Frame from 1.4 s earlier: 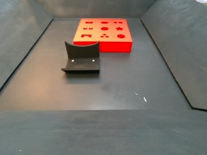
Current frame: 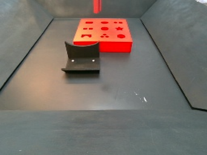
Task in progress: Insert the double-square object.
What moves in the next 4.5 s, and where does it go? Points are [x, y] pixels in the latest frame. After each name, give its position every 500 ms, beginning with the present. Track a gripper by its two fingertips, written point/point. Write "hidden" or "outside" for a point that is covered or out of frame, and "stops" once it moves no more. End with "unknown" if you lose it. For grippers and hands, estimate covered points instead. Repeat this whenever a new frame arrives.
red double-square peg: [97, 1] [93, 3] [88, 5] [84, 9] [83, 13] [85, 14] [86, 15] [87, 17] [87, 23] [87, 27]
robot gripper: outside outside outside [85, 6]/[84, 4] [83, 10]/[83, 8] [84, 11]/[85, 9] [86, 12]/[86, 10] [86, 14]/[86, 12] [86, 21]/[86, 19] [86, 26]/[86, 23]

